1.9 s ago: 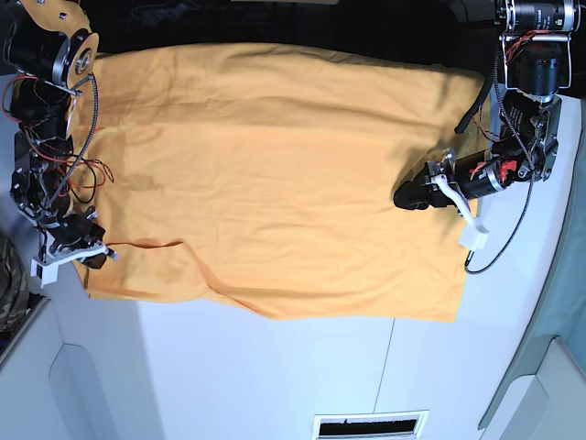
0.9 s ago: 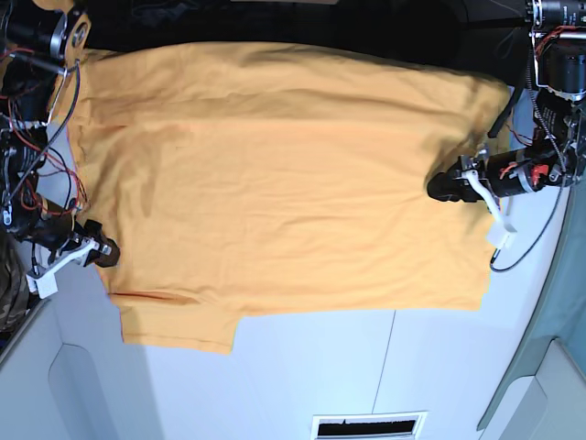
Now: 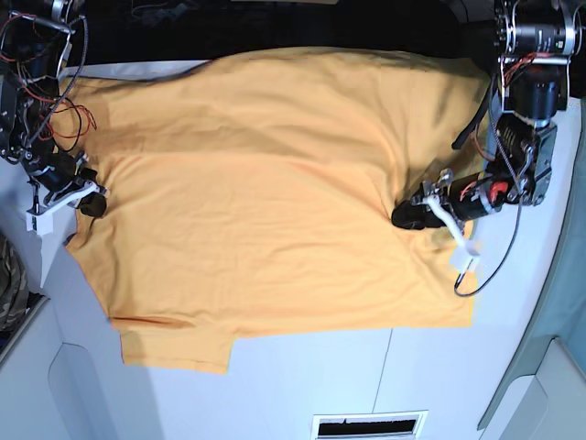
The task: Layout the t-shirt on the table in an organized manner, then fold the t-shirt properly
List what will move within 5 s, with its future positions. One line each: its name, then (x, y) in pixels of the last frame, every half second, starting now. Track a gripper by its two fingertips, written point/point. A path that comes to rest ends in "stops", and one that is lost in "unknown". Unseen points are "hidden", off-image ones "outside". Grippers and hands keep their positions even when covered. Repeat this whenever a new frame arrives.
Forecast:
orange t-shirt: (266, 198) (264, 215) (264, 216) (264, 216) (264, 215) (264, 214) (259, 214) (251, 214) (244, 214) stops
robot's left gripper: (403, 210)/(390, 207) (389, 243)/(376, 239) (430, 187)/(419, 178) (468, 110)/(452, 102) (473, 91)/(456, 85) (479, 95)/(461, 89) (494, 103)/(477, 99) (459, 93)/(442, 86) (459, 110)/(458, 110) (489, 144)/(487, 144) (499, 154)/(497, 154)
robot's right gripper: (102, 207)/(102, 207) (77, 242)/(76, 242) (21, 165)/(20, 165) (33, 109)/(21, 103) (66, 115)/(48, 108) (71, 123)/(53, 116) (71, 123)/(53, 116) (71, 124)/(53, 117) (51, 113)/(49, 113) (27, 91)/(27, 91) (19, 121)/(18, 120)

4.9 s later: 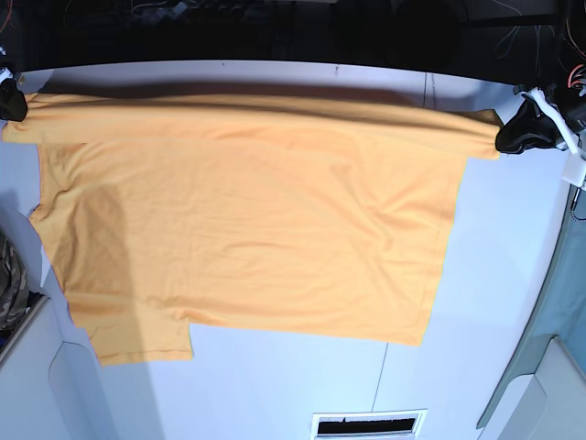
orange t-shirt: (241, 215) (240, 211) (240, 214) (240, 221) (240, 230) (240, 229) (240, 228) (239, 228) (237, 224) (239, 217) (240, 210)
robot's left gripper: (498, 150)/(496, 149) (494, 140)/(493, 139) (492, 127)/(491, 126) (496, 176)/(494, 175) (471, 182)/(470, 182) (470, 174)/(469, 173) (470, 174)/(469, 173) (470, 172)/(469, 171) (479, 158)/(478, 157) (497, 110)/(496, 109) (497, 108)/(496, 107)
robot's right gripper: (20, 118)/(19, 117) (23, 94)/(22, 94) (31, 71)/(30, 71) (24, 174)/(23, 174) (55, 171)/(44, 166) (50, 114)/(36, 108) (90, 130)/(76, 128) (90, 121)/(89, 121) (44, 96)/(44, 96) (39, 42)/(38, 42) (43, 44)/(42, 44)

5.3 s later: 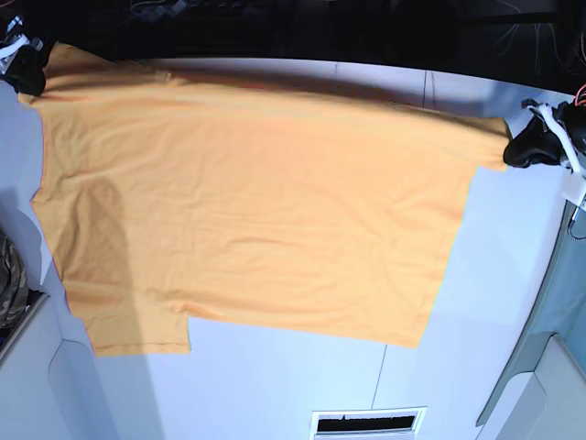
orange t-shirt: (241, 205) (239, 212) (237, 219) (237, 219) (237, 218) (237, 217) (235, 212) (234, 206) (234, 199) (232, 193) (233, 188)
robot's left gripper: (505, 165)/(504, 164) (476, 199)/(474, 198) (472, 186)/(457, 181) (493, 194)/(473, 190) (488, 175)/(465, 172) (464, 170)/(461, 170) (469, 164)/(467, 163) (463, 145)/(461, 145) (457, 133)/(455, 133) (436, 118)/(434, 118) (457, 113)/(455, 113)
robot's right gripper: (37, 92)/(36, 92) (47, 147)/(47, 147) (69, 126)/(53, 122) (33, 119)/(13, 107) (52, 108)/(35, 96) (73, 102)/(68, 98) (38, 124)/(37, 123) (32, 124)/(30, 124) (28, 124)/(27, 123) (24, 113)/(22, 113) (33, 114)/(31, 114)

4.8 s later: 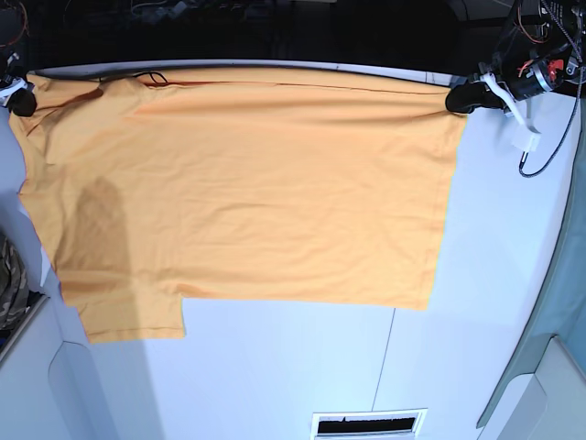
orange t-shirt: (231, 189) (235, 186) (233, 186) (234, 187) (234, 187) (234, 188) (233, 187) (231, 178) (229, 170) (229, 163) (229, 164)
robot's left gripper: (452, 111)/(450, 111) (460, 111)/(449, 110) (456, 137)/(444, 134) (459, 169)/(442, 161) (474, 196)/(454, 190) (486, 247)/(467, 249) (416, 253)/(396, 254) (413, 246)/(411, 246) (434, 219)/(433, 219) (434, 201)/(433, 201) (429, 200)/(427, 199)
robot's right gripper: (28, 113)/(26, 113) (38, 113)/(24, 108) outside (20, 227)/(6, 218) (55, 230)/(41, 222) (68, 236)/(54, 227) (75, 236)/(61, 227) (52, 241)/(52, 240) (30, 204)/(29, 203) (31, 240)/(11, 232) (61, 245)/(41, 235)

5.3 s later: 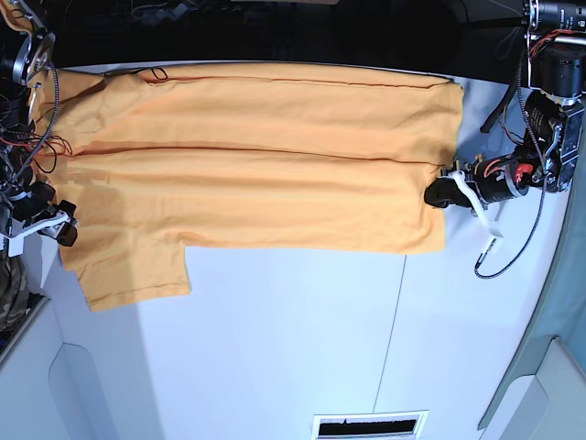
orange t-shirt: (229, 164) (229, 163) (229, 160) (230, 156) (234, 144) stops
robot's left gripper: (426, 200)/(424, 199) (421, 200)/(420, 199) (415, 199)/(414, 199) (419, 200)/(418, 199) (424, 186)/(423, 185) (424, 187)/(423, 187) (424, 187)/(423, 187) (428, 192)/(420, 189) (456, 229)/(445, 225) (442, 232)/(427, 230) (413, 228)/(411, 228)
robot's right gripper: (75, 244)/(57, 236) (80, 239)/(78, 238) (76, 265)/(75, 264) (57, 209)/(55, 208) (61, 168)/(43, 166) (42, 226)/(21, 219) (55, 218)/(39, 204) (89, 223)/(72, 213) (92, 223)/(74, 213) (92, 223)/(75, 213) (95, 216)/(89, 213)

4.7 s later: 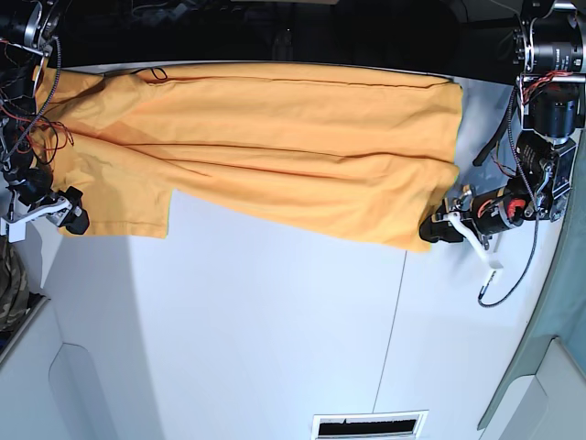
orange t-shirt: (237, 147) (237, 143) (237, 138) (242, 126) (244, 119) (245, 119) (246, 117) (240, 116) (259, 141) (229, 147) (202, 142)
robot's left gripper: (431, 232)/(416, 230) (415, 228)/(413, 228) (453, 213)/(452, 212) (459, 147)/(458, 146) (456, 152)/(444, 142) (464, 147)/(442, 134) (457, 142)/(432, 130) (416, 131)/(413, 129) (448, 187)/(444, 185) (368, 213)/(365, 209) (243, 187)/(240, 184)
robot's right gripper: (92, 223)/(74, 213) (93, 216)/(93, 216) (58, 208)/(57, 208) (42, 139)/(41, 139) (40, 160)/(17, 163) (34, 139)/(34, 139) (41, 121)/(41, 121) (46, 123)/(46, 123) (48, 134)/(48, 134) stops

